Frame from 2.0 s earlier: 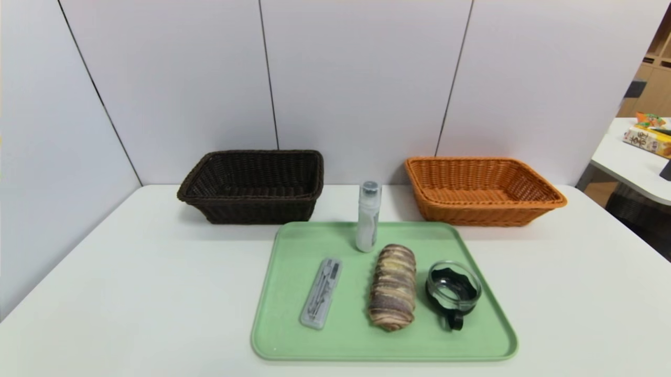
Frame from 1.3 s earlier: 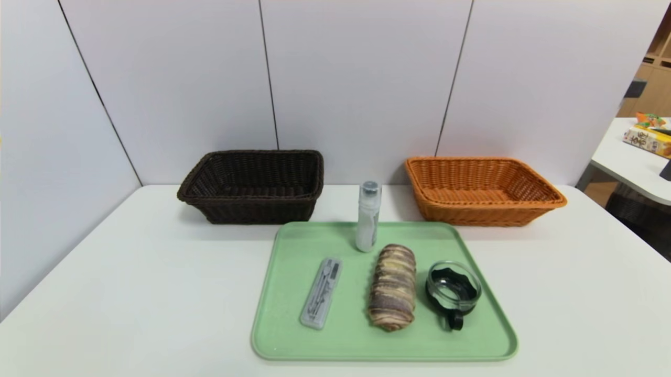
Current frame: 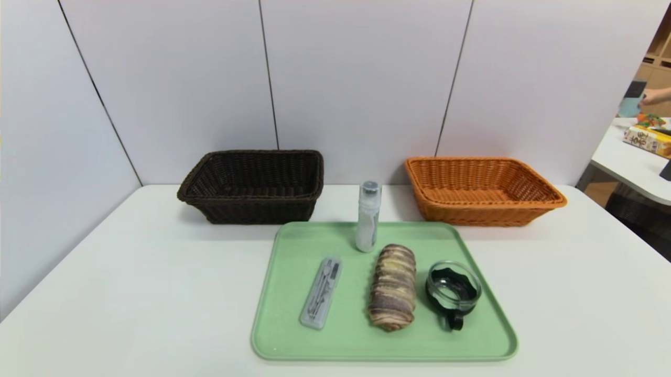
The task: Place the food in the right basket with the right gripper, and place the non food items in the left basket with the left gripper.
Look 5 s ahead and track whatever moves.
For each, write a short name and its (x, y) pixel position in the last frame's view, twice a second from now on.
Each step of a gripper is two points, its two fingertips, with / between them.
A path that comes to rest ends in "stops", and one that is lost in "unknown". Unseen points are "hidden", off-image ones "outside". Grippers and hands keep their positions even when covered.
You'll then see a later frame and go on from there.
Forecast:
robot's left gripper: outside outside outside outside/(18, 267) (16, 215)/(74, 238) (24, 212)/(83, 234) (46, 227)/(102, 246) (137, 218)/(189, 233) (186, 229)/(239, 244) (207, 250)/(259, 263) (226, 258)/(278, 270)
robot's right gripper: outside outside outside outside outside outside outside (640, 282)/(658, 231) (562, 262)/(591, 221) (523, 274)/(556, 238) (510, 275)/(547, 245)

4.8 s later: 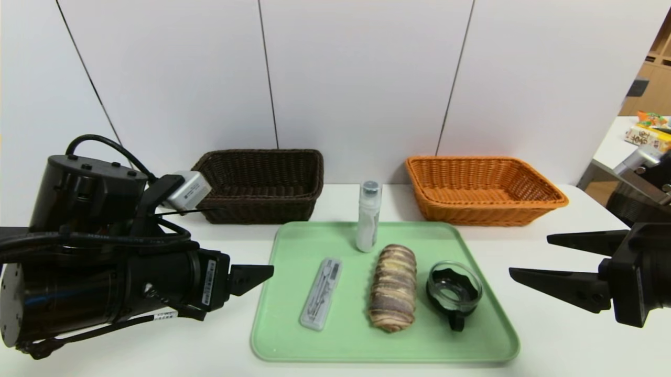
robot's left gripper: (219, 256)/(270, 269) (230, 260)/(282, 273) (236, 263)/(287, 275) (239, 263)/(290, 275) (240, 263)/(292, 276) (238, 262)/(290, 276) stops
robot's right gripper: (514, 275)/(549, 242) (499, 276)/(539, 250) (492, 284)/(536, 266) (486, 299)/(535, 285) (468, 305)/(519, 295) (457, 282)/(507, 274) (467, 277)/(517, 270) (460, 280)/(508, 273) (455, 283)/(503, 274) (452, 288)/(500, 278) (458, 290)/(498, 281)

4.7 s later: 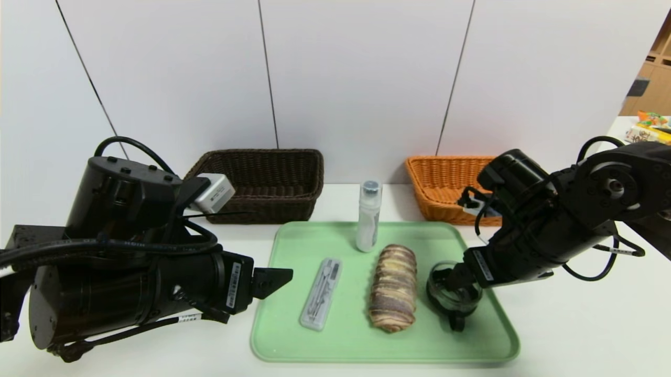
glass cup with black handle: (453, 293) (457, 294) (461, 295) (464, 288) (464, 251) (440, 183) (400, 141) (361, 139) (322, 136) (301, 148) (298, 165)
robot's left gripper: (236, 259)/(289, 272) (236, 259)/(289, 273) (235, 259)/(288, 272) (235, 258)/(288, 271) (235, 258)/(288, 271) (235, 257)/(288, 271) (234, 256)/(287, 270) (233, 256)/(287, 269) (230, 254)/(284, 268) (225, 252)/(279, 266) (223, 254)/(277, 268)
robot's right gripper: (452, 289)/(500, 280) (464, 289)/(493, 283) (479, 288)/(481, 287) (481, 284)/(483, 283) (490, 256)/(492, 255) (457, 167)/(459, 166) (417, 118)/(420, 118) (367, 120)/(369, 120) (335, 122)/(336, 121) (314, 132)/(315, 131) (310, 157)/(311, 157)

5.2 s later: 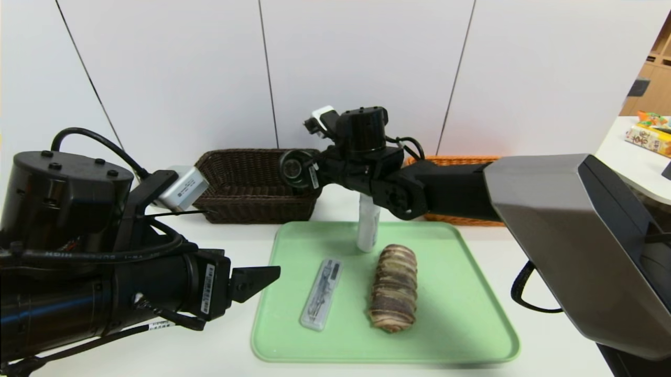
glass cup with black handle: (299, 171) (294, 179) (289, 188) stops
robot's left gripper: (223, 255)/(277, 270) (223, 254)/(277, 269) (222, 253)/(276, 268) (223, 251)/(277, 265) (222, 251)/(276, 265) (220, 251)/(274, 265) (216, 252)/(271, 267) (213, 254)/(267, 270) (206, 259)/(260, 275) (202, 261)/(257, 277) (201, 261)/(256, 278)
robot's right gripper: (311, 158)/(313, 157) (311, 153)/(316, 150) (297, 156)/(323, 142) (286, 113)/(328, 93) (318, 130)/(368, 103) (398, 184)/(451, 147) (449, 213)/(511, 186) (460, 225)/(530, 216) (447, 254)/(526, 259) (396, 251)/(472, 260) (380, 263)/(451, 269)

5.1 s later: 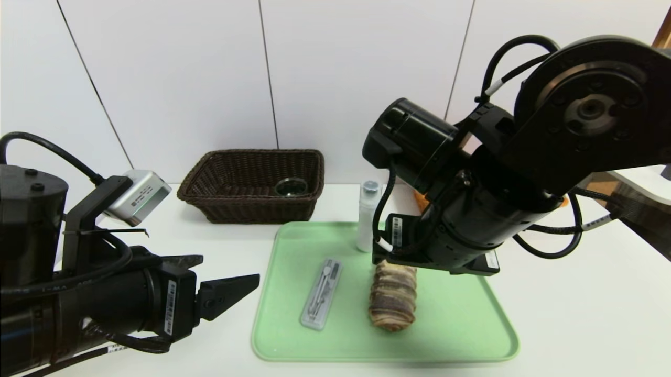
robot's right gripper: (379, 264)/(450, 271) (376, 275)/(443, 282) (376, 282)/(441, 288) (375, 286)/(438, 291) (375, 286)/(436, 291) (372, 287)/(433, 293) (370, 290)/(430, 295) (380, 292)/(419, 295) (398, 292)/(400, 292) (398, 288)/(401, 288) (400, 284)/(403, 284)

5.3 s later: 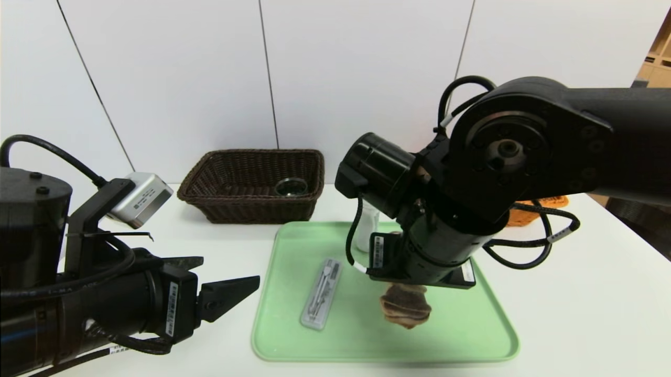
striped bread roll: (404, 281) (429, 253) (451, 216) (471, 178) (489, 146) (488, 151) (487, 155) (486, 161) (486, 169) (487, 176) (487, 178)
robot's left gripper: (201, 263)/(256, 280) (203, 262)/(257, 279) (203, 263)/(257, 279) (202, 262)/(256, 280) (201, 264)/(256, 281) (200, 267)/(254, 285) (197, 269)/(252, 288) (198, 269)/(252, 288) (197, 270)/(252, 289) stops
robot's right gripper: (405, 278)/(408, 278) (430, 250)/(434, 250) (444, 167)/(448, 167) (485, 125)/(488, 125) (489, 149)/(492, 149) (480, 162)/(482, 163) (486, 150)/(488, 151) (492, 155)/(494, 156) (494, 168)/(496, 168) stops

